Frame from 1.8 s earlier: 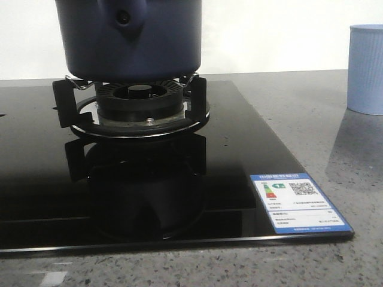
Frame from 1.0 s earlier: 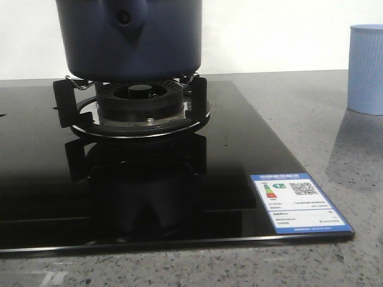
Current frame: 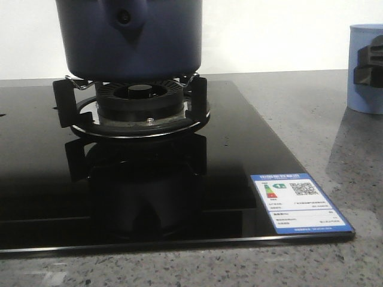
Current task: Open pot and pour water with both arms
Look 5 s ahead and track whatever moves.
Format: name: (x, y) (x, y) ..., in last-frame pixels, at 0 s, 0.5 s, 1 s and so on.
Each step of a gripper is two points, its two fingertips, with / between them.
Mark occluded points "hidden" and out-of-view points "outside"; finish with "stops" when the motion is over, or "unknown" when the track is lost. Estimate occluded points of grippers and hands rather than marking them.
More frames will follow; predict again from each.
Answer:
light blue ribbed cup: (367, 69) (368, 69) (369, 68) (364, 33) hidden hidden hidden hidden hidden hidden hidden
right gripper: (355, 77)/(378, 63) (349, 77)/(377, 67) (343, 77)/(376, 70) (335, 36)/(371, 30) outside outside outside outside outside outside outside

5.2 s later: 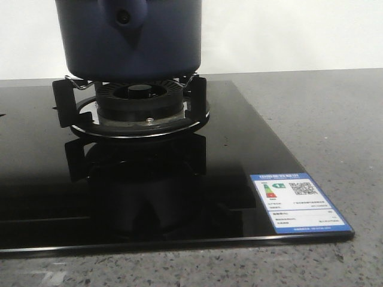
light blue ribbed cup: hidden hidden hidden (373, 22) (367, 54) (366, 62) (368, 67) stops
right gripper: outside outside outside outside (346, 75)/(376, 67) (344, 83)/(376, 75) (348, 87)/(378, 79) (353, 76)/(380, 69) outside outside outside

